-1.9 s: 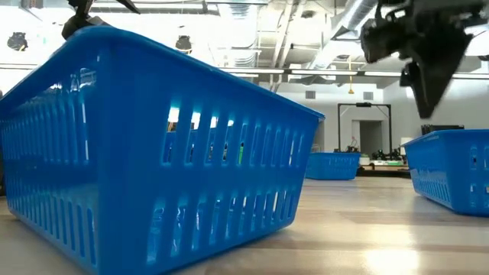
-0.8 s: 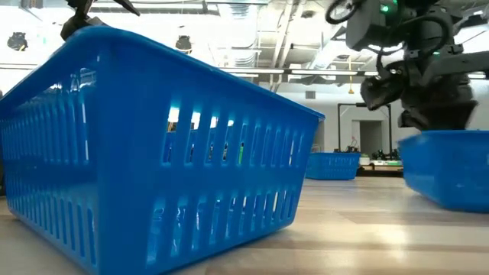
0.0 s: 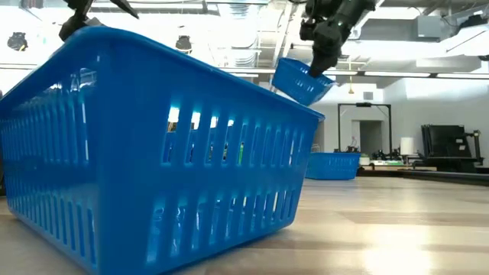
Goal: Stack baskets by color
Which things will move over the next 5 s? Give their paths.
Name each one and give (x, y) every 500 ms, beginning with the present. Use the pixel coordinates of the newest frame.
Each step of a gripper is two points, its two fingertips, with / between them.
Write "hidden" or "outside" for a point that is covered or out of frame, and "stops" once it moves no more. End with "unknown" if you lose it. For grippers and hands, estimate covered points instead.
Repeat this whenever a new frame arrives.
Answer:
blue plastic basket: (303, 81) (321, 108) (334, 127) (334, 128) (336, 131) (337, 136) (333, 147) (332, 162) stops
robot's left gripper: (126, 39)/(139, 20) (123, 42)/(137, 24) (123, 42)/(137, 24) (123, 42)/(137, 24) (122, 43)/(136, 26) (122, 43)/(136, 26) (122, 43)/(136, 26) (122, 43)/(136, 26) (125, 41)/(137, 21) (128, 35)/(136, 11) (139, 8)/outside
robot's right gripper: (306, 80)/(306, 81) (310, 103)/(310, 103) (313, 118)/(312, 118) (311, 118)/(310, 118) (308, 118)/(307, 117) (312, 125)/(310, 125) (310, 124)/(308, 124) (307, 122)/(304, 122) (293, 67)/(293, 69) (295, 16)/(293, 21) outside

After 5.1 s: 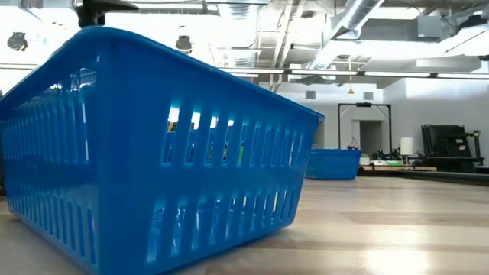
robot's left gripper: (139, 9)/outside (139, 10)/outside (139, 11)/outside outside outside outside outside outside (152, 25)/outside (138, 56)/(143, 27) (109, 51)/(108, 18)
robot's right gripper: outside outside outside outside outside outside outside outside outside outside (296, 9)/(297, 19)

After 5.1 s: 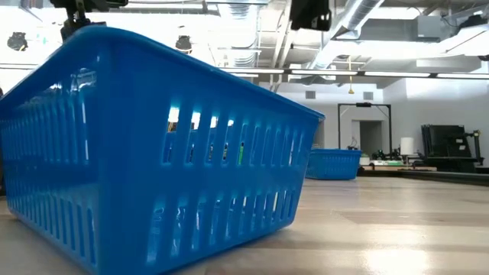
robot's left gripper: (108, 48)/(105, 15) (105, 46)/(98, 13) (108, 47)/(104, 15) (87, 20)/outside outside outside outside outside outside outside outside
robot's right gripper: (292, 19)/(294, 29) (263, 55)/(273, 84) (225, 150)/(250, 167) (210, 47)/(236, 87) outside outside outside outside outside outside outside

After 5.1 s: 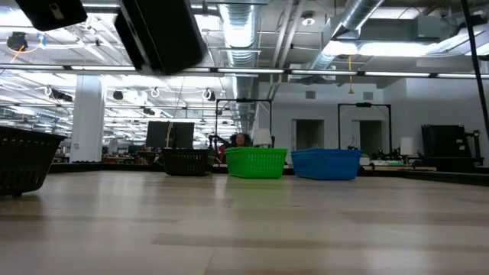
blue plastic basket: hidden (308, 40) (312, 55) (322, 85) (328, 112) (326, 133) (323, 146) (321, 151) (320, 156) stops
robot's left gripper: outside outside (140, 24)/outside (169, 50)/(177, 24) (175, 55)/(184, 32) (174, 58)/(184, 35) (174, 58)/(184, 36) (174, 58)/(184, 36) (170, 61)/(179, 38) (169, 58)/(177, 33) (169, 57)/(177, 33)
robot's right gripper: outside outside (305, 34)/(305, 34) (301, 77)/(301, 77) (312, 113)/(313, 113) (307, 121)/(308, 121) (305, 143)/(306, 143) (302, 147)/(305, 146) (297, 113)/(313, 111) (439, 65)/(450, 66) outside

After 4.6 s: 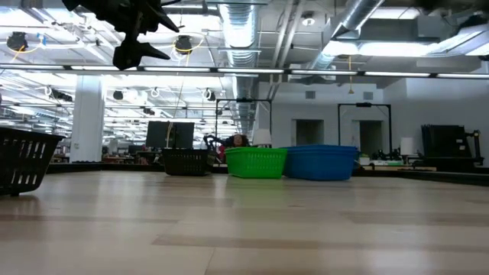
green plastic basket: hidden hidden hidden (483, 156) (352, 99) (280, 80) (259, 87) (257, 103) (254, 119) (255, 124) (260, 133)
robot's right gripper: outside outside outside outside (371, 93)/(371, 93) (296, 78)/(296, 78) (247, 84)/(247, 84) (247, 109)/(247, 109) (250, 110)/(249, 109) (250, 113)/(250, 112) (250, 121)/(249, 121)

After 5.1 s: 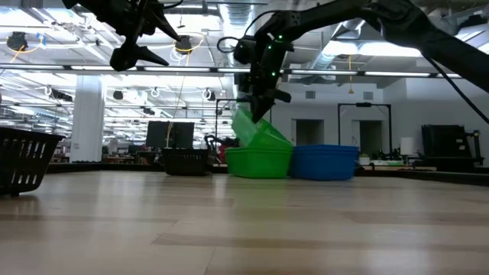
green plastic basket: (261, 135) (261, 134) (261, 140) (260, 145) (260, 146) (260, 146) (259, 146) (258, 145) (256, 145) (257, 149) (260, 155)
robot's right gripper: (252, 124)/(251, 124) (253, 123)/(252, 122) (254, 123)/(253, 123) (257, 124)/(254, 123) (257, 125)/(251, 122) (252, 119)/(248, 114) (245, 129)/(243, 126) (242, 125)/(241, 122) (246, 128)/(245, 127) (253, 131)/(253, 131) (251, 127)/(249, 126)

